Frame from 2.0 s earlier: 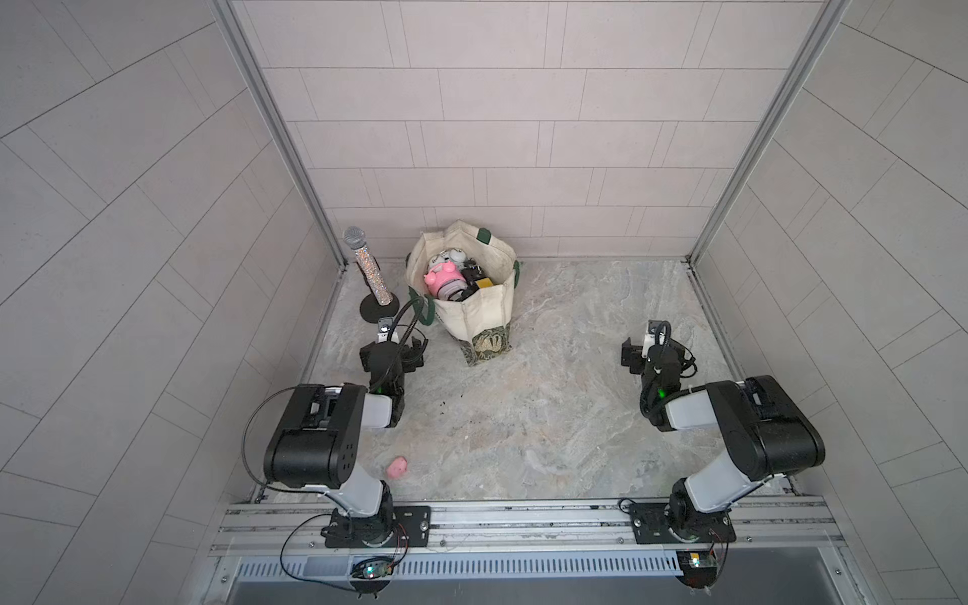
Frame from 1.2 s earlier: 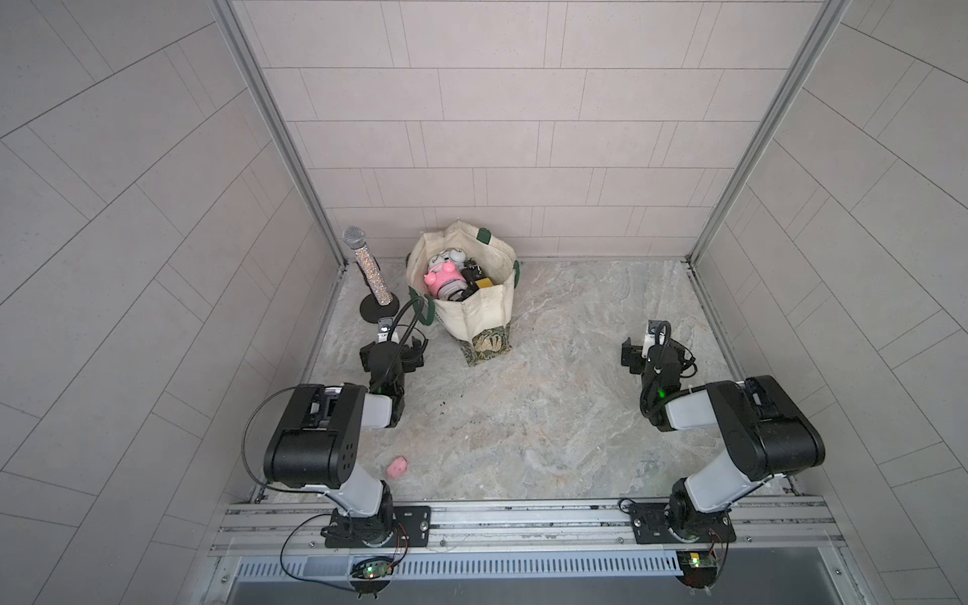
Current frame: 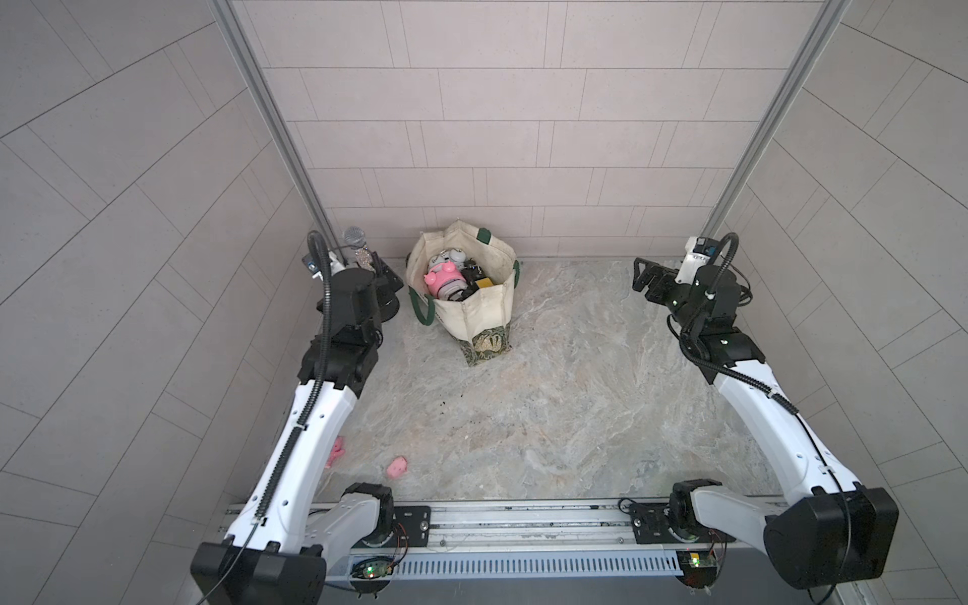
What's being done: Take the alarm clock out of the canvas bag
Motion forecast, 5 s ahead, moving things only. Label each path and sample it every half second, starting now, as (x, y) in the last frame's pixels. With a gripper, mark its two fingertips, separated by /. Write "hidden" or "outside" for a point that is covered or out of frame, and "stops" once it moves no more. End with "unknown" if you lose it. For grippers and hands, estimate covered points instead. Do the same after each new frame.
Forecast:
cream canvas bag with green handles: (466, 290) (466, 290) (466, 290) (467, 290) (484, 297) (510, 324) (512, 342) (507, 357) (503, 369) stops
round black alarm clock: (472, 272) (472, 272) (472, 272) (472, 272) (480, 279) (503, 304) (515, 326) (524, 346) (531, 362) stops
square yellow alarm clock: (484, 284) (484, 284) (484, 284) (485, 284) (496, 292) (517, 318) (521, 343) (520, 367) (518, 386) stops
pink alarm clock: (443, 277) (443, 277) (443, 277) (444, 277) hidden hidden hidden hidden (507, 333) stops
left gripper: (363, 254)/(380, 254) (425, 270)/(433, 284) (428, 278)/(433, 290) (425, 281)/(430, 288) (450, 287)/(454, 291) (481, 308)/(485, 313) (480, 319)/(485, 322) (471, 327)/(476, 328) (464, 332)/(469, 332) (464, 328)/(469, 328) (464, 323)/(469, 323)
right gripper: (635, 263)/(638, 259) (587, 283)/(588, 278) (567, 305)/(567, 301) (568, 314)/(568, 311) (576, 325)/(576, 322) (589, 333)/(589, 329) (579, 348)/(580, 344) (564, 366)/(566, 361) (550, 380)/(553, 375) (542, 382)/(545, 372) (533, 383)/(536, 369)

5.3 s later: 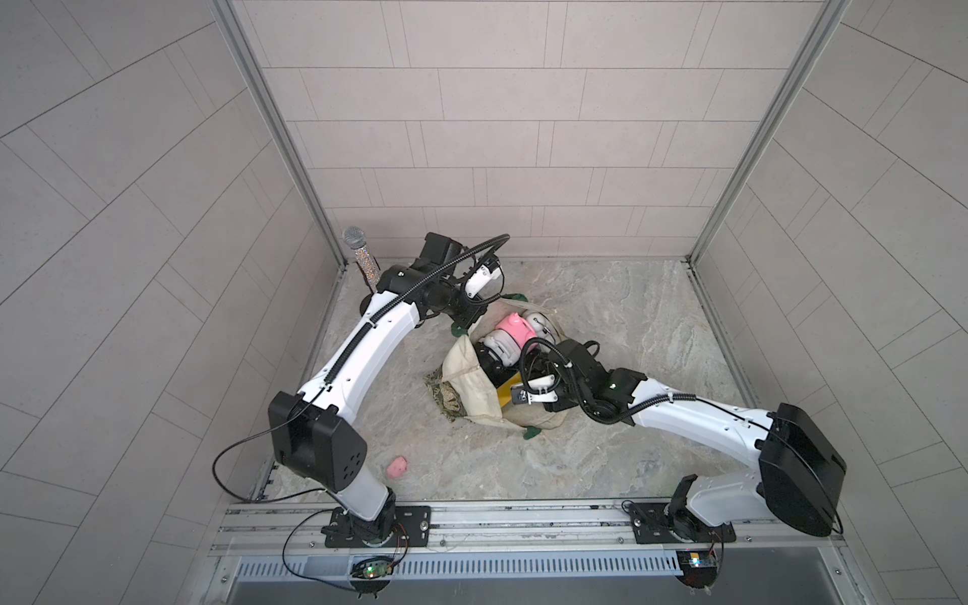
round black alarm clock: (535, 365) (534, 365) (534, 365) (533, 365) (531, 362) (530, 359) (531, 357) (532, 356) (534, 356) (528, 342) (561, 294)
right gripper: (528, 384)/(531, 368) (522, 380)/(527, 360) (519, 378)/(526, 357) (516, 376)/(525, 356) (516, 373)/(525, 354) (518, 368)/(526, 353) (521, 366)/(529, 351) (524, 366)/(531, 350) (526, 366)/(532, 349) (526, 354)/(534, 336) (568, 312)/(578, 292)

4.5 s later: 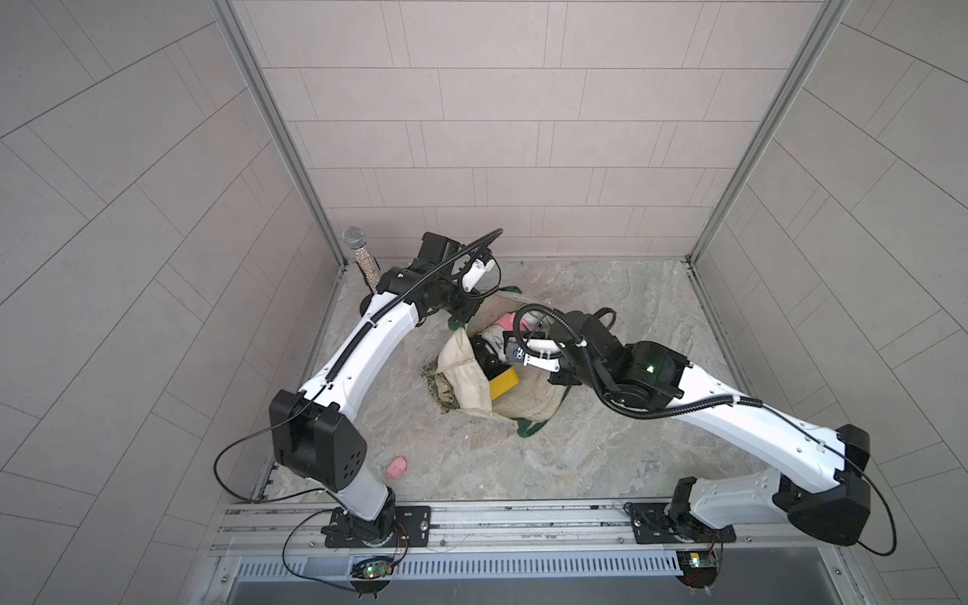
round black alarm clock: (528, 342) (561, 294) (627, 291) (630, 312) (621, 317) (617, 322) (621, 321) (626, 321) stops
right gripper: (526, 354)/(534, 336) (568, 312)/(578, 292) (628, 310)/(639, 293) (634, 327)/(643, 313) (628, 331)/(637, 319) (625, 336)/(634, 324) (627, 336)/(636, 325) (635, 338)/(642, 328) (647, 338)/(651, 330) (659, 306)/(661, 299) (609, 290)/(615, 280)

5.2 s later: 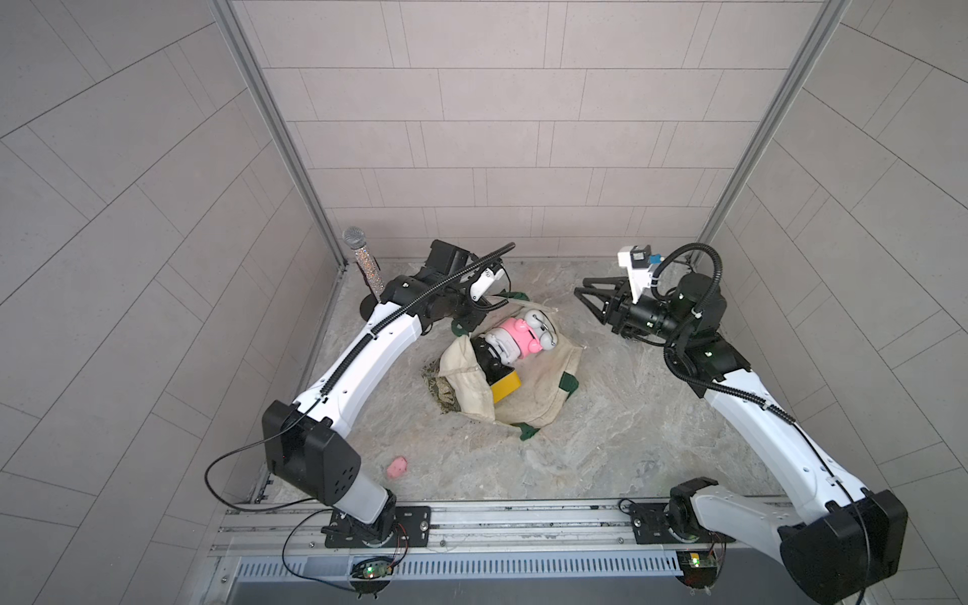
right gripper: (575, 292)/(584, 280) (539, 356)/(546, 335) (517, 396)/(521, 369) (509, 406)/(510, 377) (503, 407)/(503, 378) (498, 405)/(499, 377) (494, 404)/(496, 377) stops

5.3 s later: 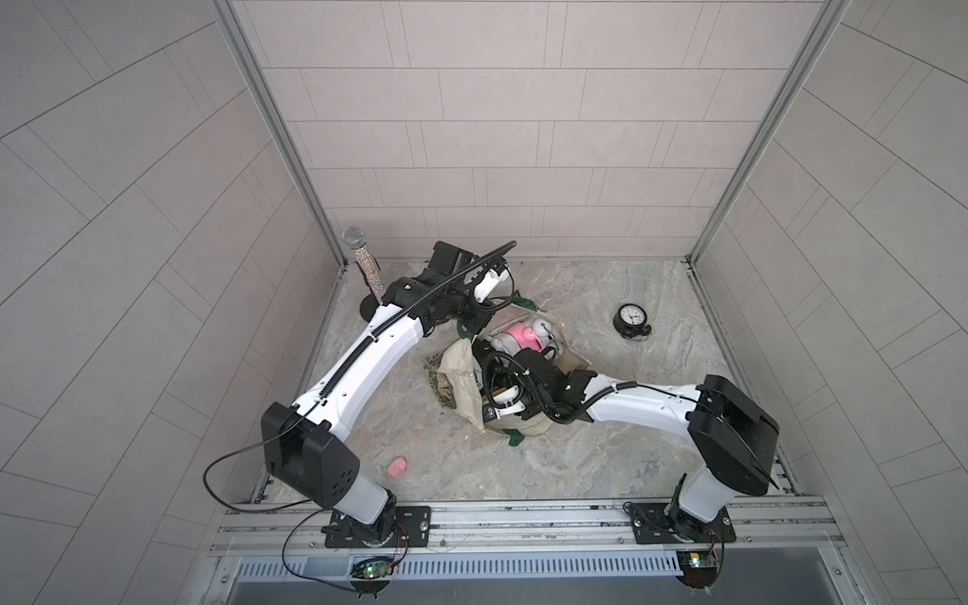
cream canvas bag with green handles: (505, 371) (501, 369) (498, 367) (496, 366) (492, 362) stops
square yellow alarm clock: (501, 392) (499, 380) (498, 368) (529, 326) (590, 289) (623, 302) (625, 337) (627, 356) (633, 361) (635, 365) (641, 369)
right gripper: (496, 401)/(498, 383) (500, 389)/(503, 371) (505, 378)/(508, 359) (540, 347)/(548, 327) (587, 313)/(604, 302) (613, 316)/(629, 310) (616, 343)/(629, 339) (619, 358)/(631, 355) (623, 362)/(635, 359) (624, 367)/(636, 364) (631, 368)/(641, 366)

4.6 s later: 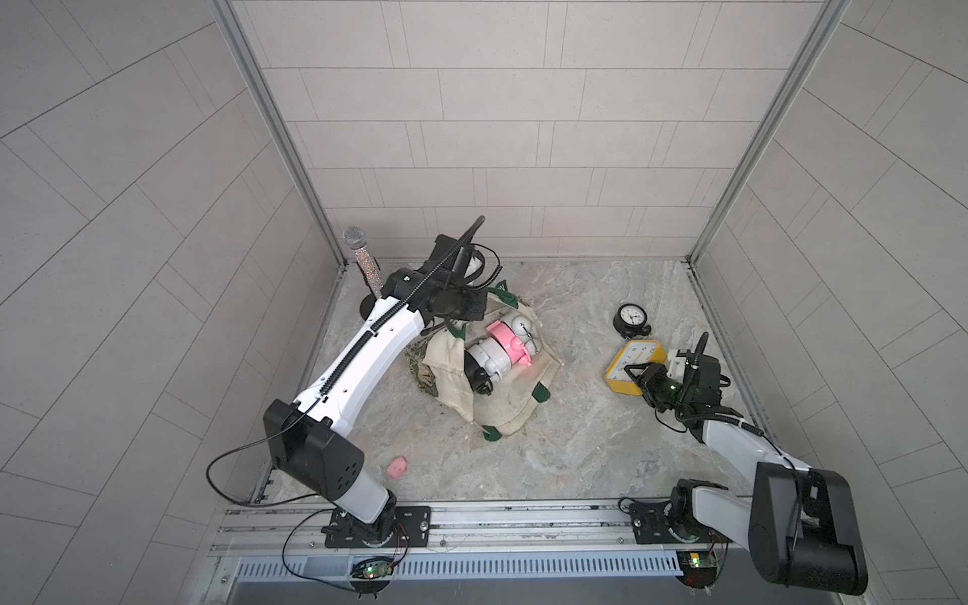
square yellow alarm clock: (635, 366) (643, 370) (648, 373) (651, 376) stops
right gripper: (625, 368)/(637, 365) (632, 368)/(642, 366) (638, 371)/(647, 369) (643, 375)/(652, 371) (648, 372)/(657, 367) (651, 359)/(659, 354) (601, 349)/(611, 342) (530, 346)/(544, 334) (509, 361)/(526, 340) (492, 365)/(510, 340) (485, 367)/(503, 340)

